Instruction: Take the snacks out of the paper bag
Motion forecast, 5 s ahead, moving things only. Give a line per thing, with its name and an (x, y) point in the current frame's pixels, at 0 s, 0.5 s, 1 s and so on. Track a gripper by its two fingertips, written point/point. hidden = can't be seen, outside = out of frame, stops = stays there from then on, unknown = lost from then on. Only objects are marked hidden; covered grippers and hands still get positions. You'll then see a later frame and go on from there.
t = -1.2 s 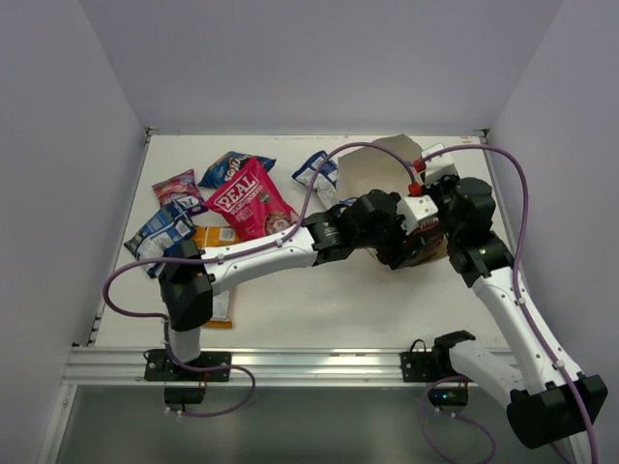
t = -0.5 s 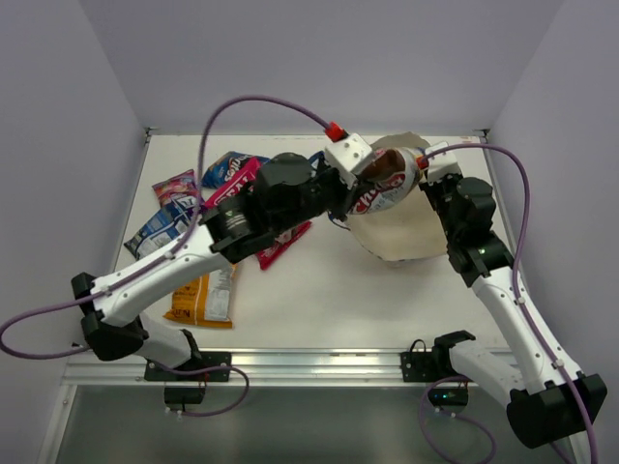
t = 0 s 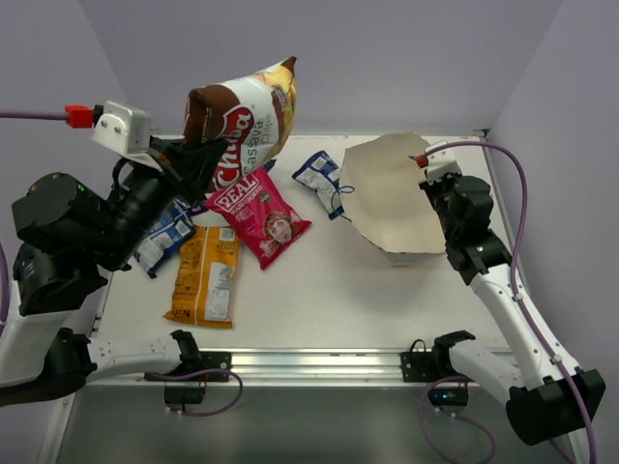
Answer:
brown Chuba cassava chips bag: (242, 123) (303, 254) (316, 270) (328, 257) (315, 255) stops
checkered paper bag with blue handles: (399, 199) (399, 199) (399, 199) (399, 199) (401, 196) (419, 187) (422, 190) stops
robot's left gripper: (224, 138)/(229, 140) (294, 251)/(297, 253) (307, 262)/(309, 264) (296, 236)/(315, 243) (253, 188)/(288, 195) (225, 190)/(263, 196) (225, 191)/(263, 198) (224, 193)/(262, 199) (222, 192)/(260, 198) (212, 184)/(252, 189) (197, 188)/(240, 192)
robot's right gripper: (441, 173)/(442, 173) (444, 173)/(445, 173) (444, 173)/(444, 172) (444, 173)/(444, 172) (442, 170)/(443, 170) (480, 143)/(481, 143) (472, 169)/(473, 169) (460, 164)/(488, 172) (466, 151)/(507, 160) (458, 164)/(500, 167) (431, 187)/(470, 182)

